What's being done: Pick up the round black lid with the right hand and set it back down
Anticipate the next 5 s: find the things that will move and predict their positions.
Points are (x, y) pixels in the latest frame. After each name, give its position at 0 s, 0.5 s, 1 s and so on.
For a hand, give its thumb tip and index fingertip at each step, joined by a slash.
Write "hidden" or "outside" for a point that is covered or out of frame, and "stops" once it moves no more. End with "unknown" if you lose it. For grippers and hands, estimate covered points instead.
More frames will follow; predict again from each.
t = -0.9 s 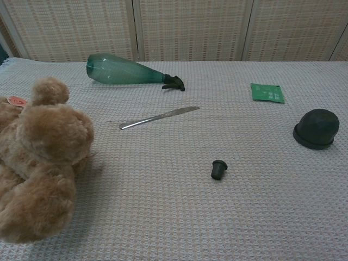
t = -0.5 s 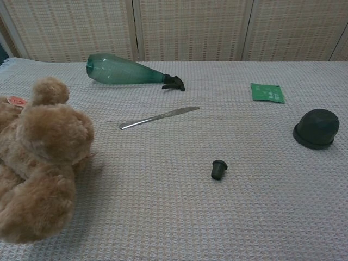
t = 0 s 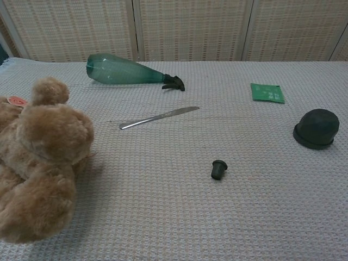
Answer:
round black dome lid: (317, 128) (317, 128) (317, 128) (317, 128) (323, 123) (312, 81) (336, 85) (342, 110) (318, 86) (326, 119) (315, 129)
shallow round black tray: (313, 135) (313, 135) (313, 135) (313, 135) (320, 132) (307, 88) (331, 91) (340, 114) (311, 93) (323, 126) (312, 138)
right robot hand: outside (347, 129)/(336, 86) (324, 145)/(301, 103) (315, 146)/(291, 109) (318, 144)/(303, 120) (304, 103)/(292, 70) (330, 108)/(315, 71) (339, 135)/(336, 97) (308, 113)/(293, 74) (321, 140)/(306, 112) (311, 149)/(295, 125)

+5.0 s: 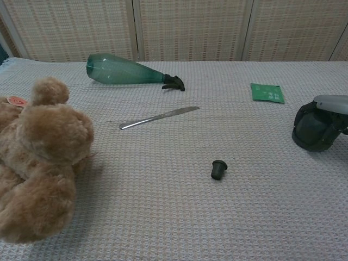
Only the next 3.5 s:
round black dome lid: (315, 129) (316, 129) (316, 129) (318, 131) (321, 131) (320, 122) hidden hidden
right robot hand: (311, 149)/(295, 125) (316, 151)/(293, 110) (323, 140)/(300, 100) (327, 138)/(307, 107) (332, 138)/(314, 113) (331, 129)/(313, 103) outside outside

